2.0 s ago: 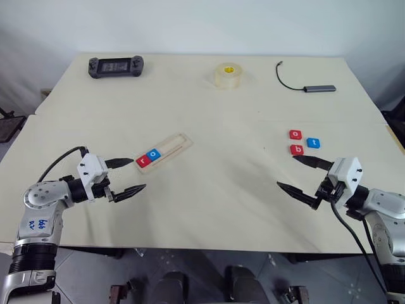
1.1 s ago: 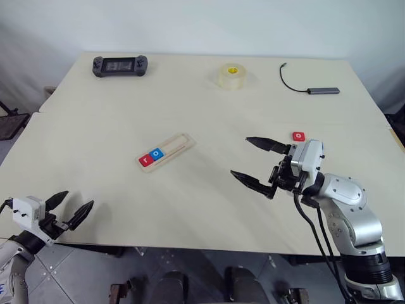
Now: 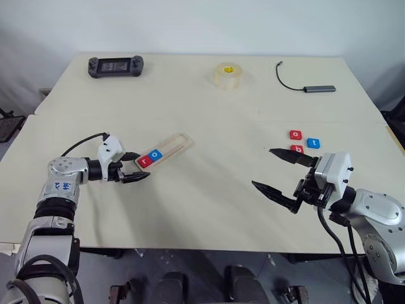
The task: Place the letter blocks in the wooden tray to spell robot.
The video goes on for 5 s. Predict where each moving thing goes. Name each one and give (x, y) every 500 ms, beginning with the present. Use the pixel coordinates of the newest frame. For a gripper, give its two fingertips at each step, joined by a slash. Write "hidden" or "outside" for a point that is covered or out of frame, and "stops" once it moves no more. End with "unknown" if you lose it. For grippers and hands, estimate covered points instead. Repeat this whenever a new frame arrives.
wooden tray: (163, 153) (190, 156) (246, 184) (249, 184) (251, 184) (250, 183) (248, 183) stops
red letter r block: (145, 161) (168, 163) (220, 181) (225, 181) (226, 181) (224, 181) (222, 180) stops
blue letter o block: (155, 155) (180, 158) (233, 181) (237, 181) (239, 181) (237, 181) (234, 180) stops
red letter b block: (297, 150) (302, 152) (301, 151) (301, 151) (302, 152) (301, 151) (298, 149) (295, 148) hidden (308, 165) (303, 184)
left gripper: (141, 155)/(151, 174) (166, 156)/(172, 177) (220, 172)/(218, 194) (221, 165)/(220, 189) (178, 155)/(182, 182) (181, 160)/(186, 188) (183, 161)/(190, 190) (186, 161)/(193, 189) (190, 156)/(197, 186) (196, 156)/(202, 184) (197, 158)/(202, 187)
right gripper: (269, 150)/(251, 181) (278, 158)/(259, 187) (316, 189)/(293, 217) (337, 199)/(308, 223) (378, 218)/(340, 231) (340, 174)/(320, 177) (311, 146)/(301, 144) (297, 150)/(283, 149) (292, 147)/(282, 144) (310, 162)/(301, 161) (313, 171)/(292, 170)

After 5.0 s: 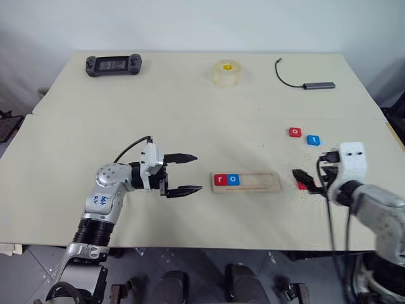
red letter b block: (303, 184) (303, 183) (302, 183) (285, 180) (255, 179) (248, 180) (252, 181) (250, 180) stops
right gripper: (313, 171)/(292, 170) (307, 175)/(297, 198) (301, 175)/(299, 196) (288, 174)/(287, 188) (256, 173)/(258, 186) (246, 168)/(251, 189) (290, 167)/(283, 191) (356, 173)/(327, 189) (361, 164)/(334, 170) (323, 146)/(314, 143) (306, 142)/(295, 140)

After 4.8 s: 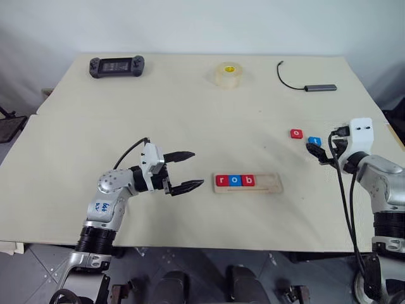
red letter o block: (296, 134) (294, 133) (292, 132) (295, 149) (300, 170) (303, 179) (303, 179) (294, 178) (276, 176) (258, 174) (259, 177)
left gripper: (195, 154)/(204, 181) (198, 155)/(208, 181) (199, 151)/(209, 178) (201, 152)/(210, 179) (203, 154)/(210, 182) (204, 156)/(210, 184) (203, 156)/(208, 186) (197, 157)/(202, 186) (194, 155)/(201, 183) (190, 153)/(199, 180) (190, 153)/(200, 181)
right gripper: (315, 146)/(306, 144) (292, 135)/(279, 134) (292, 133)/(281, 133) (297, 151)/(287, 151) (303, 173)/(293, 172) (309, 173)/(293, 180) (305, 169)/(293, 186) (291, 171)/(287, 190) (272, 169)/(271, 186) (254, 168)/(256, 181) (254, 170)/(257, 183)

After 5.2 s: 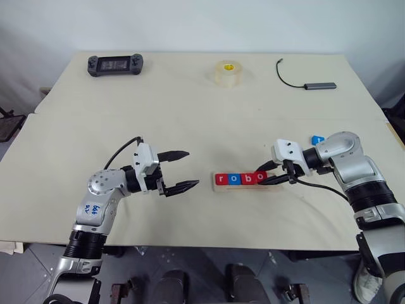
blue letter t block: (318, 141) (318, 141) (320, 141) (319, 141) (320, 142) (325, 144) (315, 141) (316, 141) (317, 141) (314, 162) (306, 179)
left gripper: (189, 153)/(199, 181) (190, 153)/(200, 181) (191, 153)/(201, 181) (192, 153)/(202, 181) (193, 153)/(203, 181) (194, 155)/(204, 182) (198, 152)/(206, 181) stops
right gripper: (256, 170)/(258, 184) (258, 163)/(261, 186) (263, 164)/(266, 182) (263, 171)/(264, 181) (264, 179)/(264, 182) (335, 174)/(319, 191) (383, 177)/(349, 185) (357, 162)/(332, 167) (330, 148)/(316, 149) (317, 164)/(307, 162) (305, 180)/(288, 177)

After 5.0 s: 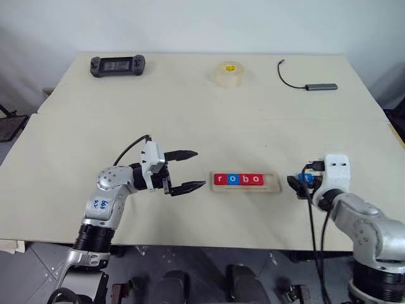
blue letter t block: (306, 179) (304, 178) (305, 176) (286, 172) (273, 177) (271, 179) stops
left gripper: (198, 153)/(206, 182) (195, 153)/(203, 181) (196, 153)/(204, 182) (197, 153)/(205, 182) (197, 153)/(206, 182) (196, 153)/(205, 182) (196, 153)/(205, 182) (196, 153)/(205, 182) (197, 153)/(205, 182) (196, 155)/(204, 183) (187, 158)/(195, 186)
right gripper: (305, 180)/(288, 177) (307, 163)/(299, 184) (306, 170)/(304, 182) (288, 165)/(288, 179) (274, 170)/(275, 184) (271, 165)/(273, 190) (280, 175)/(280, 177) (270, 180)/(270, 182) (284, 179)/(284, 181) (278, 176)/(277, 183) (296, 168)/(291, 192)

